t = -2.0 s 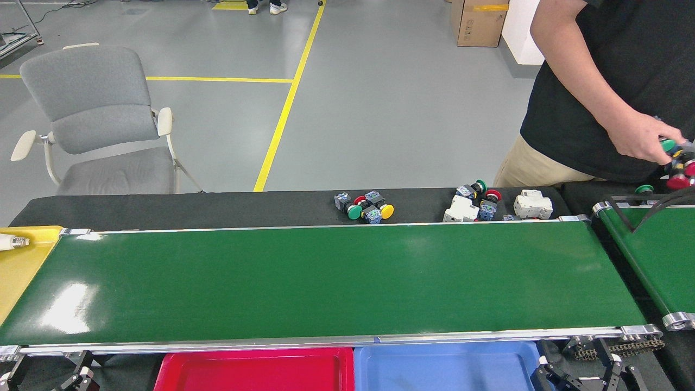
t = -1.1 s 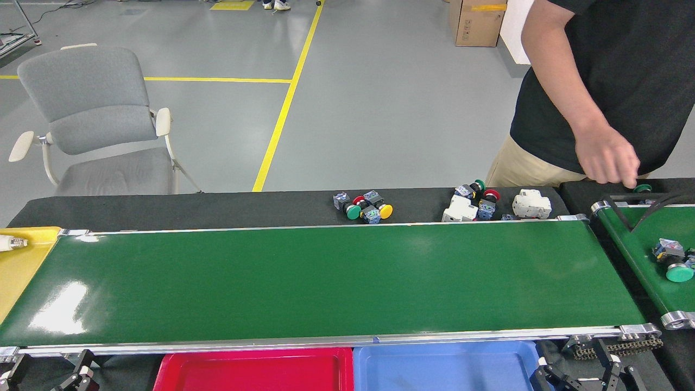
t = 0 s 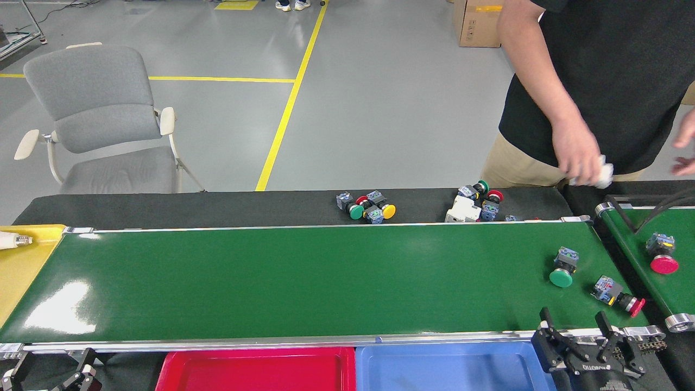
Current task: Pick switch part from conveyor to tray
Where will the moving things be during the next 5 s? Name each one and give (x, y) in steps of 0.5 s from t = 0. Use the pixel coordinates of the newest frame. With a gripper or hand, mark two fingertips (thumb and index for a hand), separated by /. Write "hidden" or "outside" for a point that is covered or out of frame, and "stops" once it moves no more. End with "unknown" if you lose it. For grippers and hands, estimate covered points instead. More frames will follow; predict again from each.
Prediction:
green push-button switch: (564, 267) (544, 268) (518, 268) (415, 285) (276, 388) hidden hidden hidden hidden hidden hidden
red push-button switch: (618, 296) (596, 300) (569, 298) (538, 296) (522, 299) (492, 298) (470, 299) (445, 300) (416, 302) hidden hidden
red push-button switch: (661, 253) (595, 260) (567, 260) (537, 259) (523, 261) (494, 260) (475, 260) (453, 261) (429, 261) (408, 261) (370, 260)
red push-button switch: hidden (688, 246) (671, 254) (618, 266) (587, 273) (557, 271) (537, 272) (514, 273) (491, 273) (469, 274) (430, 270)
green push-button switch: hidden hidden hidden (681, 252) (660, 263) (604, 274) (579, 279) (557, 280) (532, 281) (510, 282) (470, 276)
white circuit breaker: (595, 173) hidden hidden hidden hidden (688, 253) (678, 257) (646, 264) (625, 272) (605, 277) (563, 267)
green push-button switch: (350, 205) (353, 205) (356, 205) (353, 205) (364, 205) (374, 202) hidden hidden (689, 251) (670, 259) (622, 253)
red push-button switch: (370, 211) (373, 211) (376, 211) (373, 211) (383, 210) (394, 208) (556, 180) hidden hidden hidden (658, 241)
yellow push-button switch: (381, 204) (385, 204) (388, 204) (385, 204) (396, 205) (405, 203) (564, 168) hidden hidden hidden hidden
green push-button switch with yellow band: (472, 192) (476, 193) (484, 198) (470, 195) hidden (474, 197) (478, 197) (480, 198) (481, 199) (489, 203) (498, 206)
red push-button switch: (491, 205) (494, 206) (501, 207) (495, 208) (505, 209) (498, 208) (502, 209) (504, 210) (506, 210) (517, 212) (530, 211)
human hand on the left: (602, 163)/(593, 182) (555, 160)/(544, 178) (498, 196)/(478, 202) (477, 195)/(450, 202) (410, 196)/(376, 208) (410, 198)/(390, 222) (579, 159)/(557, 197) (680, 210)/(669, 233) (600, 167)/(585, 189) (533, 205)/(489, 216) (521, 216)/(498, 219)
human hand on the right: (675, 146)/(673, 172) outside (582, 159)/(578, 176) (484, 184)/(487, 211) (465, 202)/(457, 223) outside outside outside outside outside (536, 200)/(543, 218)
robot's left gripper: (35, 357)/(91, 354) (36, 354)/(92, 351) (50, 342)/(104, 341) (51, 343)/(105, 342) (61, 325)/(113, 326) (62, 329)/(114, 330) (62, 329)/(114, 330) (62, 329)/(114, 330) (62, 328)/(114, 329) (73, 322)/(124, 324) (223, 302)/(264, 323)
robot's right gripper: (600, 312)/(547, 309) (552, 286)/(505, 283) (520, 268)/(510, 268) (410, 281)/(403, 286) (304, 343)/outside (560, 359)/(515, 360) (532, 321)/(485, 325) (450, 293)/(434, 295) (393, 303)/(387, 307) (325, 337)/(297, 385) (583, 361)/(534, 360)

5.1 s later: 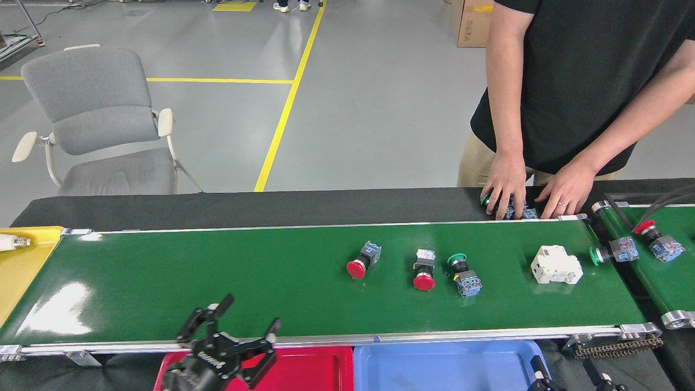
red push-button switch: (364, 260) (346, 260) (322, 259) (310, 259) (295, 276) (275, 333) (284, 376) (297, 369) stops
red push-button switch: (424, 269) (406, 269) (380, 269) (357, 270) (339, 270) (321, 270) (297, 270) (279, 268) (254, 267) (233, 265) (215, 265)
green push-button switch: (464, 275) (445, 276) (420, 276) (395, 300) (372, 328) hidden hidden hidden hidden hidden hidden
white circuit breaker: (556, 265) (538, 267) (512, 267) (489, 267) (472, 270) (456, 273) (431, 273) (412, 273) (385, 271) (362, 269) (333, 269)
green push-button switch: (615, 252) (598, 261) (572, 263) (549, 263) (534, 267) (518, 272) (495, 272) (477, 272) (450, 268) (421, 264) (351, 314)
red push-button switch: (658, 241) (652, 247) (621, 260) (602, 268) (588, 275) (574, 281) (550, 281) (531, 282) (503, 273) (479, 269) (449, 266)
yellow push-button switch: hidden (685, 244) (661, 249) (635, 259) (615, 271) (600, 278) (576, 278) (558, 279) (532, 277) (507, 275) (477, 272)
white circuit breaker with red lever: hidden hidden (681, 238) (664, 244) (650, 255) (635, 268) (614, 274) (598, 276) (572, 275) (547, 273) (518, 269)
green push-button switch with yellow band: (500, 206) (648, 170) hidden hidden (687, 254) (673, 268) (650, 276) (634, 284) (606, 283) (580, 281) (550, 278)
red push-button switch: (532, 211) (611, 170) hidden hidden hidden hidden hidden (685, 264) (656, 276) (605, 286) (575, 282)
human hand on the left: (519, 217)/(500, 219) (619, 161)/(601, 185) outside outside (564, 172)/(555, 182) (579, 195)/(567, 203) (584, 198)/(567, 206) (590, 200)/(572, 209) (589, 200)/(572, 209) (586, 199)/(570, 209) (580, 198)/(564, 206)
human hand on the right: (536, 200)/(543, 218) (641, 160)/(662, 179) outside outside outside outside outside outside outside outside outside
robot's left gripper: (247, 295)/(288, 319) (304, 256)/(343, 279) (301, 250)/(336, 268) (309, 255)/(314, 257) (304, 263)/(307, 265) (239, 332)/(268, 367) (182, 322)/(223, 342) (112, 333)/(162, 338) (207, 274)/(248, 289) (211, 265)/(250, 275) (220, 258)/(226, 259)
robot's right gripper: (588, 361)/(538, 358) (487, 275)/(443, 282) (421, 266)/(413, 268) (393, 282)/(390, 283) (348, 340)/(323, 389) (414, 322)/(381, 357) (606, 349)/(554, 345) (519, 285)/(473, 289) (484, 262)/(441, 268) (435, 257)/(430, 258) (359, 304)/(348, 315)

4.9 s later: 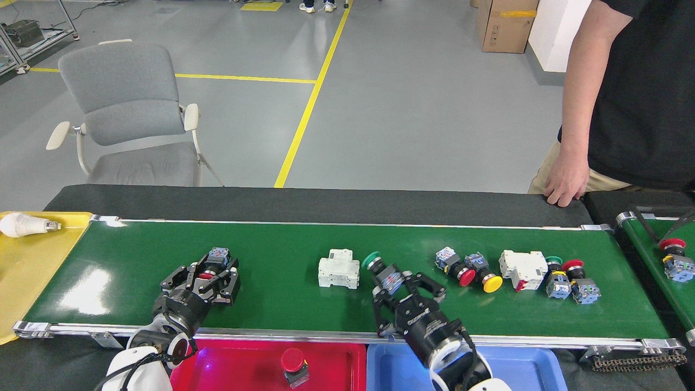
red push-button switch: (294, 367) (296, 366) (297, 364) (297, 364) (299, 363) (311, 357) (307, 359) (300, 362) (287, 365) (291, 364) (300, 360)
red push-button switch: (214, 266) (214, 292) (210, 333) hidden (250, 389) (254, 386) (249, 386) (245, 388) hidden hidden (250, 389)
white circuit breaker: (339, 269) (317, 268) (296, 268) (274, 267) (254, 266) (245, 257) (221, 257) (205, 262) (199, 274) (337, 335) (410, 370)
green push-button switch: (382, 273) (319, 368) (329, 371) (330, 371) (331, 370) (341, 367) (337, 368) (330, 368) (318, 369) (323, 368) (331, 367)
red push-button switch: (455, 266) (433, 267) (413, 267) (390, 266) (370, 265) (351, 260) (320, 306) (288, 371) (280, 387) (285, 388) (294, 387)
yellow push-button switch: (483, 273) (461, 272) (440, 274) (417, 274) (396, 272) (367, 257) (340, 299) (318, 359) (328, 384) (335, 388) (342, 388)
white circuit breaker with red lever: (523, 269) (502, 270) (481, 271) (460, 271) (433, 264) (414, 248) (385, 245) (350, 244) (313, 245) (299, 245) (285, 242)
green push-button switch with yellow band: (556, 278) (534, 279) (514, 280) (491, 280) (470, 279) (455, 280) (426, 277) (391, 274) (354, 274) (337, 274) (321, 272)
red push-button switch: (581, 282) (559, 284) (539, 286) (516, 286) (494, 284) (481, 286) (450, 282) (414, 279) (378, 278) (361, 278) (345, 276)
red push-button switch: (678, 261) (653, 278) (637, 299) (615, 300) (593, 299) (580, 306) (548, 299) (510, 292) (472, 287) (455, 289) (438, 291)
human hand on the left: (580, 198)/(564, 206) (584, 199)/(567, 208) (589, 200)/(572, 210) (592, 202)/(574, 211) (593, 202)/(575, 212) (612, 211)/(595, 219) (603, 206)/(586, 216) (586, 200)/(569, 209) (568, 193)/(552, 202) (577, 196)/(561, 205) (591, 201)/(575, 211)
robot's left gripper: (219, 260)/(230, 262) (231, 267)/(238, 271) (197, 337)/(232, 365) (109, 329)/(158, 338) (143, 299)/(190, 308) (199, 257)/(238, 263) (196, 265)/(235, 270) (182, 264)/(221, 264) (188, 269)/(198, 269) (354, 335)/(363, 346) (382, 336)/(415, 380)
robot's right gripper: (383, 273)/(379, 276) (329, 345)/outside (552, 350)/(502, 353) (500, 302)/(453, 311) (406, 271)/(367, 289) (359, 256)/(352, 259) (319, 282)/(309, 291) (338, 304)/(307, 347) (580, 373)/(528, 372) (545, 326)/(496, 332) (479, 293)/(437, 309)

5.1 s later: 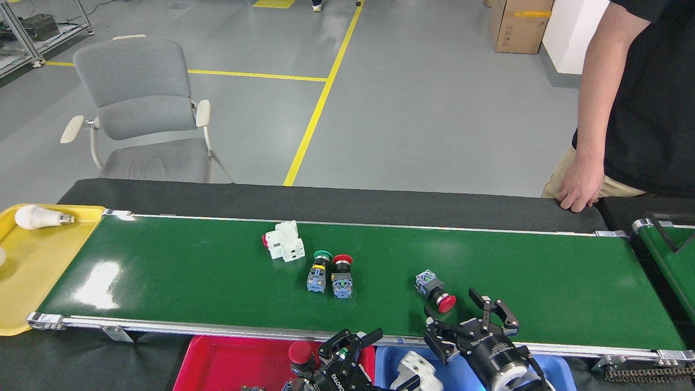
red push-button switch: (302, 359) (311, 357) (310, 357) (298, 361) (287, 364) (288, 364) (287, 364) (290, 364) (293, 362) (296, 358) (286, 362)
white circuit breaker: (418, 375) (456, 389) hidden hidden (453, 386) (455, 386) (454, 386) (457, 387) (459, 388) (456, 387) (444, 384)
green push-button switch: (332, 367) (341, 366) (338, 366) (325, 366) (315, 368) (316, 368) (315, 368) (318, 368) (319, 368) (318, 370) (308, 370)
red push-button switch: (295, 387) (304, 384) (301, 385) (289, 386) (280, 388) (281, 388) (280, 388) (283, 388) (285, 389) hidden hidden
yellow push-button switch: (343, 388) (350, 387) (349, 387) (339, 387) (330, 388) (331, 388) (330, 388) (333, 388) (335, 388) (332, 388) (321, 389)
white circuit breaker with red lever: (283, 241) (276, 237) (253, 236) (214, 240) (177, 245) (157, 245) (134, 245) (113, 244) (95, 241) (63, 249) (14, 270)
green push-button switch with yellow band: (318, 272) (309, 268) (283, 267) (244, 270) (208, 273) (188, 273) (179, 267) (208, 296) (247, 368) (243, 369) (232, 374)
red push-button switch: (342, 276) (331, 274) (306, 272) (267, 274) (230, 276) (209, 272) (199, 268) (224, 301) (267, 381) (275, 378) (265, 381)
red push-button switch: (435, 291) (419, 300) (364, 342) (312, 388) hidden hidden hidden hidden hidden hidden hidden
human hand on the left: (593, 202)/(577, 212) (612, 211)/(594, 219) (610, 210)/(592, 219) (590, 202)/(573, 211) (570, 195)/(553, 203) (571, 195)/(555, 204) (570, 195)/(553, 203) (572, 196)/(556, 205) (575, 198)/(559, 206) (569, 196)/(553, 204) (552, 188)/(535, 198)
human hand on the right: outside outside outside outside (684, 196)/(693, 199) (685, 196)/(694, 200) (684, 197)/(693, 199) (686, 198)/(694, 200) outside outside (662, 187)/(686, 192)
robot's left gripper: (383, 336)/(416, 379) (215, 287)/(258, 298) (159, 309)/(205, 320) (192, 300)/(235, 312) (177, 281)/(218, 288) (179, 282)/(219, 289) (185, 264)/(206, 264) (226, 298)/(236, 304) (192, 338)/(232, 363) (86, 367)/(139, 372) (55, 378)/(112, 377)
robot's right gripper: (470, 292)/(429, 308) (438, 291)/(437, 292) (379, 322)/(351, 366) (524, 301)/(485, 319) (682, 366)/(622, 356) (686, 364)/(624, 355) (672, 360)/(612, 352) (669, 360)/(610, 352) (641, 348)/(585, 348) (611, 306)/(558, 311) (561, 313)/(512, 323)

